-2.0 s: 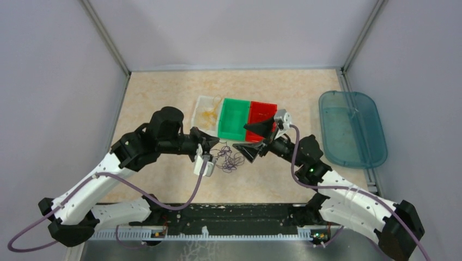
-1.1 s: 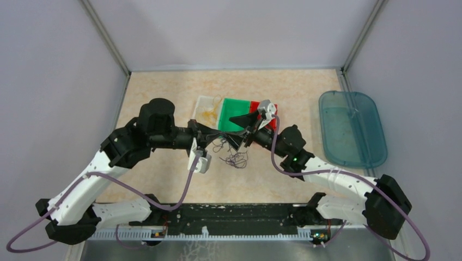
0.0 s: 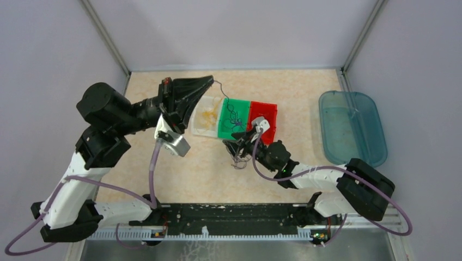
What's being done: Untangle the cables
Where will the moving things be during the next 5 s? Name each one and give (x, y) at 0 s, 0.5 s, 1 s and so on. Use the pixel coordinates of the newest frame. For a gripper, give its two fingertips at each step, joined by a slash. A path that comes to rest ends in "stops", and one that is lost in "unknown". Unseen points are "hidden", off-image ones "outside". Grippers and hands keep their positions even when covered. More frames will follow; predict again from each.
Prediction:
thin purple cable: (232, 115) (210, 82) (149, 32) (160, 69) (188, 96) (216, 123) (221, 129) (216, 133) (214, 137) (227, 131) (222, 132)
thin purple cable: (240, 157) (239, 154) (232, 153) (225, 154) (224, 156) stops
thin purple cable: (240, 159) (241, 160) (238, 159) (231, 159) (226, 161) (221, 162) stops
robot's left gripper: (213, 78)/(213, 78) (180, 18)/(180, 18) outside (196, 69)/(196, 69) (214, 99)/(214, 99) (216, 103)/(216, 103) (217, 109)/(217, 109) (217, 113)/(217, 113) stops
robot's right gripper: (223, 139)/(231, 134) (231, 143)/(231, 143) (236, 148)/(236, 148) (210, 150)/(217, 139) (218, 154)/(227, 136) (225, 148)/(236, 134) (223, 128)/(237, 114) (218, 124)/(231, 109) (215, 126)/(229, 112) (231, 131)/(245, 116) (222, 138)/(234, 122)

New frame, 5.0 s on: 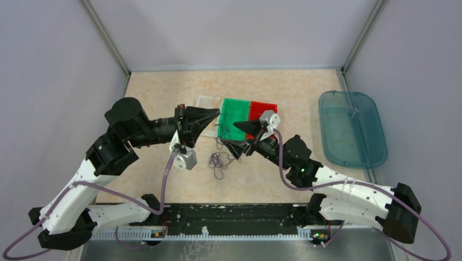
thin purple cable: (222, 132) (223, 125) (225, 121) (226, 123) (226, 133) (225, 126) (252, 97) (230, 96) (234, 101) (234, 109) (233, 117)
robot's left gripper: (220, 113)/(220, 113) (219, 113)/(219, 113) (219, 110)/(219, 110) (222, 103)/(222, 103) (209, 87)/(209, 87) (226, 83)/(226, 83) (236, 70)/(236, 70) (229, 61)/(229, 61) (226, 70)/(226, 70) (234, 84)/(234, 84) (234, 97)/(234, 97)
robot's right gripper: (221, 138)/(233, 123) (223, 124)/(235, 113) (214, 124)/(229, 111) (210, 122)/(224, 111) (220, 138)/(233, 130) (236, 130)/(251, 124) (262, 127)/(279, 126) (264, 126)/(281, 127) (265, 127)/(281, 127) (266, 127)/(283, 127) (268, 125)/(285, 126)

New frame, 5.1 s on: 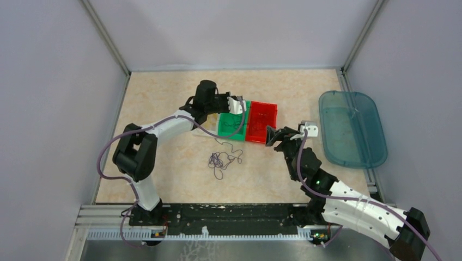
thin purple cable: (223, 159) (223, 159) (223, 159) (223, 159) (223, 159) (223, 159) (222, 161) (220, 160) (219, 158) (219, 157) (219, 149)
robot's left gripper: (235, 100)/(235, 100) (238, 99)/(238, 119) (223, 98)/(222, 119) (214, 159)/(209, 172) (219, 162)/(214, 171) (207, 176)/(205, 179) (210, 158)/(204, 169) (217, 127)/(217, 140) (216, 130)/(216, 143) (217, 137)/(217, 141) (217, 134)/(217, 134)
robot's right gripper: (269, 125)/(285, 126) (268, 127)/(284, 127) (254, 128)/(271, 126) (231, 141)/(244, 136) (230, 151)/(240, 147) (228, 152)/(238, 150) (233, 148)/(233, 148) (224, 133)/(224, 133) (219, 137)/(219, 137) (213, 140)/(213, 139) (212, 146)/(216, 134)

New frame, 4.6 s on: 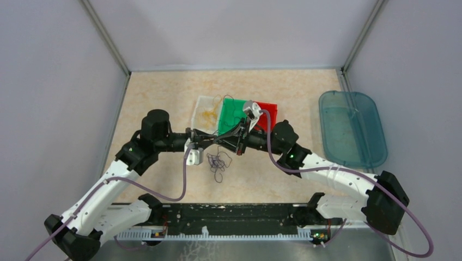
thin purple cable: (219, 156) (219, 148) (220, 139) (212, 121) (199, 106) (187, 94) (179, 94) (170, 100) (153, 120) (153, 115) (172, 91)
thin purple cable: (218, 164) (220, 165) (225, 170) (220, 165) (217, 164) (218, 166) (216, 166) (224, 159) (255, 154) (269, 154) (265, 155)
robot's left gripper: (217, 138)/(217, 141) (217, 134)/(217, 134) (215, 110)/(215, 110) (207, 83)/(207, 83) (192, 46)/(192, 46) outside outside outside outside outside outside
robot's right gripper: (213, 140)/(213, 139) (212, 146)/(217, 134) (220, 148)/(227, 134) (209, 148)/(214, 140) (203, 156)/(207, 151) (206, 162)/(211, 157) (208, 164)/(215, 158) (218, 161)/(218, 160) (253, 145)/(253, 145) (276, 152)/(277, 152) (261, 150)/(261, 150)

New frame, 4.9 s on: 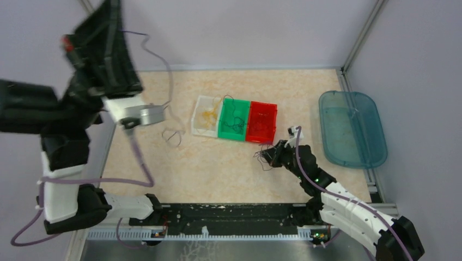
thin purple cable: (165, 90) (200, 94) (224, 86) (223, 69) (225, 70) (227, 73) (228, 76) (231, 95) (233, 114) (234, 120) (234, 121)
thin purple cable: (264, 156) (266, 153) (266, 152) (267, 152) (268, 152) (269, 153) (270, 153) (271, 153) (271, 152) (271, 151) (268, 142)
robot's left gripper: outside (221, 47)/(221, 47) (224, 31)/(224, 31) (214, 16)/(214, 16) (221, 21)/(221, 21) (217, 10)/(217, 10) (225, 37)/(225, 37) (234, 69)/(234, 69) (237, 96)/(237, 96) (239, 111)/(239, 111) (239, 104)/(238, 116)
robot's right gripper: (261, 151)/(262, 151) (261, 148)/(261, 148) (262, 147)/(262, 147) (262, 146)/(263, 146) (265, 146)/(265, 146) (264, 147)/(265, 147) (266, 146)/(267, 146) (266, 146)/(266, 146) (267, 145)/(267, 145) stops

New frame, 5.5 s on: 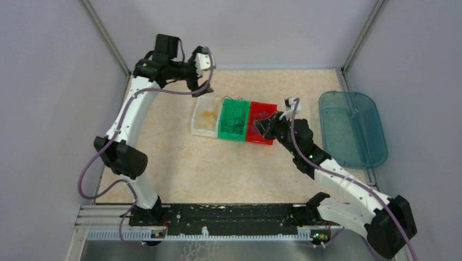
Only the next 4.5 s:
thin purple cable: (261, 123) (239, 98) (234, 113) (234, 121) stops
robot's left gripper: (209, 69)/(213, 90) (165, 79)/(180, 90) (157, 86)/(173, 94) (156, 86)/(172, 93) (151, 85)/(168, 92) (151, 83)/(167, 91) (149, 84)/(166, 92) (147, 84)/(164, 92) (146, 84)/(163, 92) (156, 107)/(172, 112)
robot's right gripper: (255, 121)/(255, 121) (235, 94)/(235, 94) (229, 110)/(230, 110) (231, 117)/(233, 117) (224, 98)/(235, 96) (225, 102)/(232, 102) (230, 108)/(233, 108) (230, 120)/(232, 120) (228, 103)/(235, 102) (262, 107)/(283, 108)

